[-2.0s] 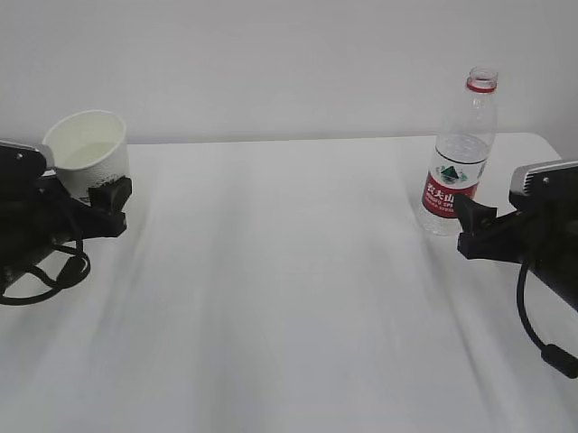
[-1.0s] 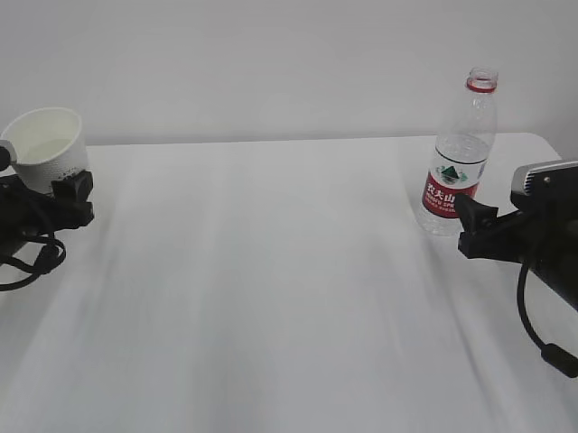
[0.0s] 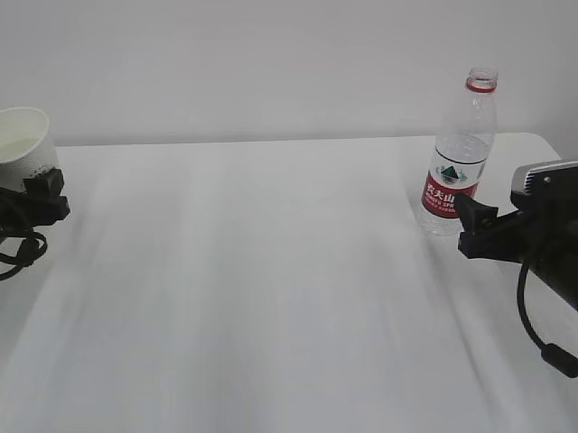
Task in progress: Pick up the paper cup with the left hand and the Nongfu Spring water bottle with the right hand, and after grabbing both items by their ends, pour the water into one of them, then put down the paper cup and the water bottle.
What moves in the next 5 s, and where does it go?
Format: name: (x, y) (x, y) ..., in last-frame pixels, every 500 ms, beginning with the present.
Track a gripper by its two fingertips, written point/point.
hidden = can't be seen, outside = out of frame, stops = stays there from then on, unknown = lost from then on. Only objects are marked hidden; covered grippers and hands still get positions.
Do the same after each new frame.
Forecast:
white paper cup: (20, 156) (29, 167) (30, 169) (35, 183) (39, 192) (44, 199) (48, 206) stops
robot's left gripper: (15, 178)/(57, 176) (22, 185)/(64, 184) (25, 189)/(66, 186) (28, 199)/(69, 196) (41, 220)/(80, 218) (42, 221)/(81, 219) (36, 223)/(88, 221) (28, 231)/(82, 228) (16, 243)/(72, 240) (4, 228)/(62, 226) outside/(46, 184)
robot's right gripper: (460, 204)/(510, 195) (460, 204)/(510, 195) (459, 204)/(508, 195) (456, 205)/(506, 195) (457, 206)/(506, 196) (457, 206)/(506, 196) (457, 206)/(506, 196) (457, 206)/(506, 196) (457, 206)/(506, 196) (466, 211)/(517, 201) (476, 190)/(529, 179)

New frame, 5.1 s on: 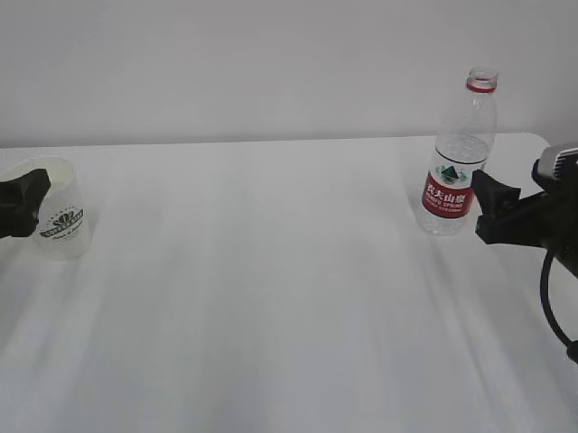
robot's left gripper: outside/(42, 176) outside/(20, 141) outside outside outside outside outside outside stops
robot's right gripper: (479, 182)/(533, 171) (492, 154)/(549, 143) (510, 142)/(570, 131) (530, 138)/outside (546, 134)/outside (572, 132)/outside outside outside outside outside outside

